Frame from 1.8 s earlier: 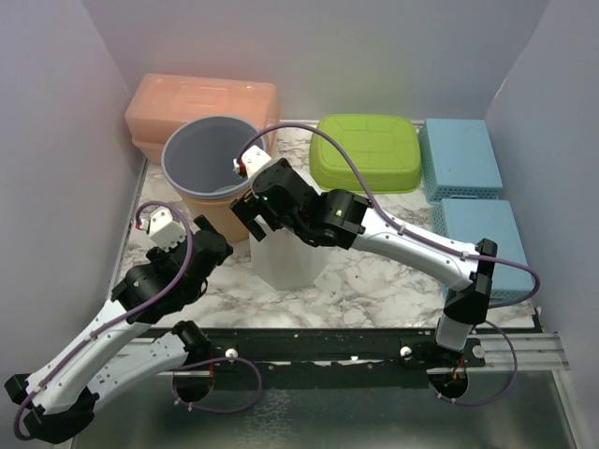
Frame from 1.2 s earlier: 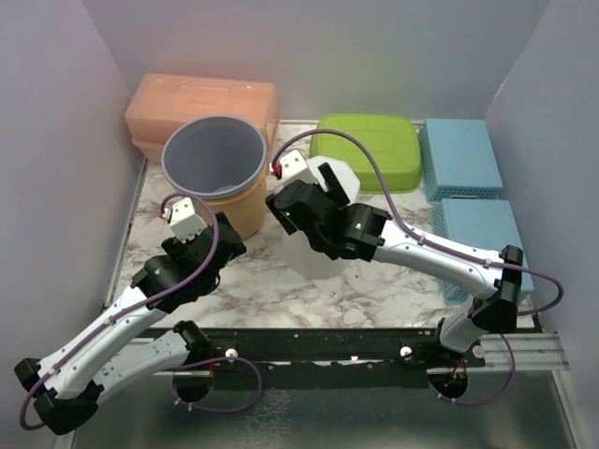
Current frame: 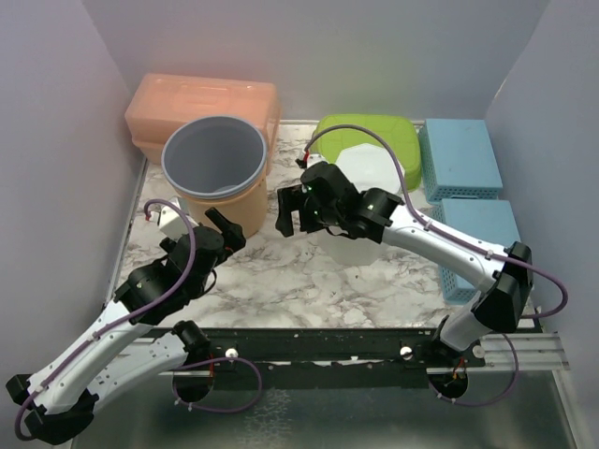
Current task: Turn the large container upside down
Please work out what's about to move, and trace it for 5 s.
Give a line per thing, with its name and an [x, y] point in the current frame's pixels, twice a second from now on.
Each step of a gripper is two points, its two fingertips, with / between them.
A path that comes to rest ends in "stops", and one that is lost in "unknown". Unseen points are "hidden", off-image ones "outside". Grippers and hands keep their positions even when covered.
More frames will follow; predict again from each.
white octagonal bin: [360, 204] [387, 196] [409, 197] stops
robot's left gripper: [209, 245]/[239, 227] [209, 245]/[239, 227] [211, 247]/[243, 230] [218, 240]/[251, 227] [231, 193]/[270, 186] [169, 173]/[205, 153] [133, 193]/[160, 165] [155, 188]/[174, 168] [168, 178]/[179, 168] [175, 182]/[181, 177] [174, 178]/[177, 175]
robot's right gripper: [279, 225]/[308, 217] [319, 213]/[353, 209] [342, 212]/[377, 209] [329, 215]/[362, 212] [301, 218]/[325, 215] [285, 197]/[308, 198] [263, 170]/[286, 174] [253, 161]/[271, 167] [250, 161]/[261, 165] [257, 162]/[260, 163] [256, 166]/[259, 167]

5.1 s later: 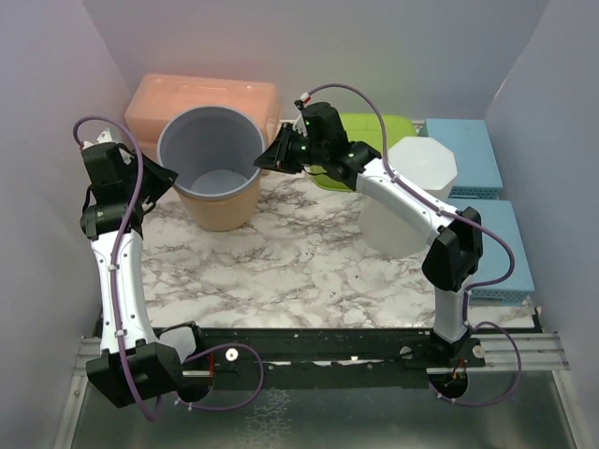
grey bucket: [213, 161] [209, 152] [208, 151] [205, 147] [203, 143] [200, 132] [197, 109] [207, 90] [224, 89] [230, 87] [234, 85]
orange bucket: [214, 176] [210, 174] [209, 174] [208, 174] [207, 174] [204, 174] [198, 174] [199, 182] stops
robot's left gripper: [172, 175]/[176, 172] [167, 166]/[170, 163] [166, 164]/[169, 161] [165, 161]/[168, 158] [162, 157]/[165, 154] [156, 147]/[159, 144] [146, 117]/[150, 115] [156, 111]/[160, 110] [177, 120]/[180, 119] [188, 122]/[191, 121] [188, 123]/[194, 122]
robot's right gripper: [256, 166]/[258, 167] [252, 159]/[255, 160] [250, 155]/[254, 158] [251, 143]/[252, 145] [249, 142]/[250, 143] [248, 136]/[249, 137] [250, 131]/[251, 131] [261, 128]/[261, 128] [272, 131]/[274, 130] [277, 124]/[280, 125] [280, 122]/[280, 122]

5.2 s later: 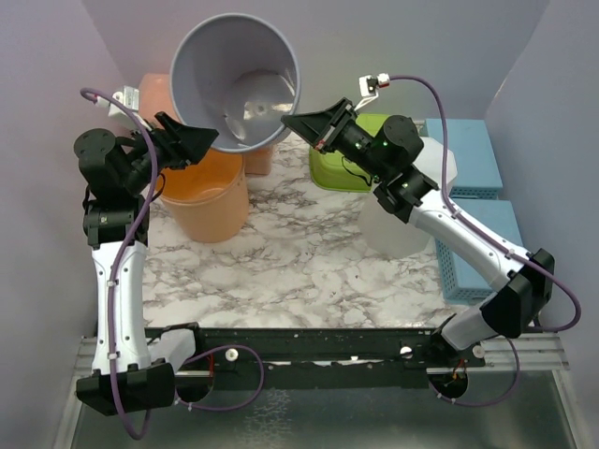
grey bucket: [236, 84] [266, 113] [315, 165] [315, 199] [308, 207] [308, 210] [308, 210] [308, 210] [307, 211] [297, 218] [286, 227]
orange bucket: [200, 183] [200, 183] [200, 183] [200, 183] [197, 183] [196, 183] [196, 183] [195, 183] [195, 183] [191, 184] [187, 188]
white octagonal bin: [409, 197] [410, 198] [415, 203] [411, 220] stops
robot's left gripper: [200, 132]/[216, 130] [200, 139]/[224, 134] [161, 155]/[193, 139] [151, 191]/[183, 171] [177, 166]/[208, 157] [217, 180]/[241, 179] [238, 175]/[265, 175] [216, 176]/[248, 172] [189, 183]/[225, 175] [174, 193]/[210, 181] [152, 211]/[187, 195]
robot's right gripper: [283, 121]/[284, 121] [295, 128]/[295, 128] [300, 139]/[300, 139] [295, 157]/[295, 157] [292, 194]/[292, 194] [297, 173]/[309, 173] [297, 171]/[319, 173] [285, 134]/[304, 145] [291, 139]/[306, 150] [282, 153]/[292, 158] [267, 163]/[272, 165]

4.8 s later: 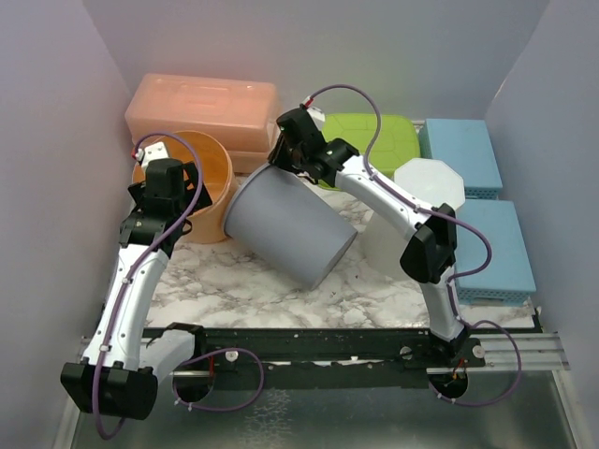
grey bucket: [289, 224] [282, 232] [281, 236] [282, 235] [285, 231] [293, 221] [297, 215] [293, 213] [283, 216] [285, 211] [295, 184]
orange bucket: [187, 186] [187, 190] [198, 188] [202, 188] [200, 188] [174, 192] [164, 193] [163, 193] [163, 193] [162, 193] [155, 193]
robot's left gripper: [162, 206]/[198, 192] [138, 207]/[173, 189] [127, 187]/[163, 167] [131, 211]/[162, 189] [144, 202]/[155, 193] [122, 198]/[125, 196] [101, 218]/[126, 194] [92, 201]/[121, 172] [120, 177]/[151, 154] [182, 156]/[206, 146] [248, 172]/[272, 168]
robot's right gripper: [272, 159]/[280, 162] [257, 169]/[265, 170] [251, 158]/[267, 159] [249, 170]/[266, 170] [245, 185]/[264, 182] [246, 172]/[269, 169] [256, 159]/[278, 156] [254, 162]/[266, 160] [232, 192]/[241, 188] [251, 215]/[259, 211] [265, 228]/[275, 224]

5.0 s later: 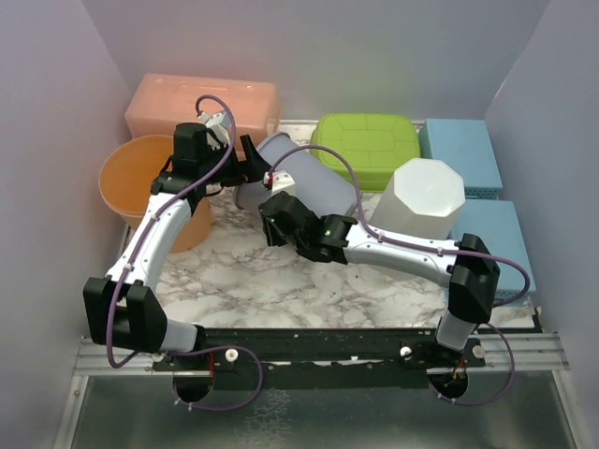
grey bucket: [295, 184] [304, 174] [304, 180] [306, 184] [306, 195] [307, 210] [307, 216] [306, 218] [305, 219] [305, 216] [305, 214]
robot's left gripper: [249, 172]/[272, 168] [232, 158]/[260, 156] [240, 159]/[267, 160] [253, 168]/[272, 171] [250, 194]/[259, 196] [252, 225]/[259, 226] [256, 232]/[263, 232] [257, 232]/[263, 233] [257, 231]/[263, 232] [252, 234]/[261, 234] [215, 215]/[235, 214]
robot's right gripper: [265, 228]/[275, 224] [272, 214]/[285, 211] [295, 163]/[313, 164] [291, 168]/[309, 169] [284, 173]/[301, 173] [259, 172]/[277, 170] [253, 181]/[270, 179] [249, 187]/[262, 184] [247, 187]/[257, 185] [253, 184]/[253, 184] [253, 183]/[253, 183]

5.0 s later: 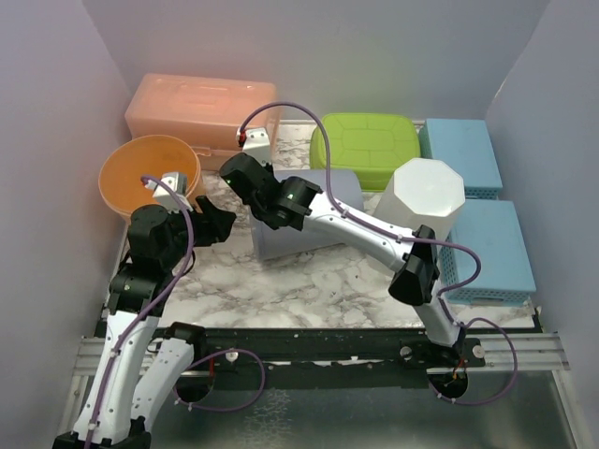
grey bucket: [305, 214] [297, 210] [288, 205] [283, 202] [276, 201] [274, 202] [275, 203] [277, 206] [270, 208] [256, 217] [265, 213]
robot's left gripper: [215, 215]/[234, 213] [148, 209]/[177, 195] [131, 212]/[162, 194] [125, 213]/[159, 194] [121, 213]/[158, 193] stops
robot's right gripper: [253, 183]/[253, 183] [250, 193]/[250, 193] [236, 218]/[236, 218] [232, 230]/[232, 230] [226, 238]/[226, 238] [224, 242]/[224, 241] [227, 257]/[227, 257] [230, 262]/[230, 262] [238, 275]/[238, 275] [253, 285]/[253, 285] [255, 282]/[264, 269]

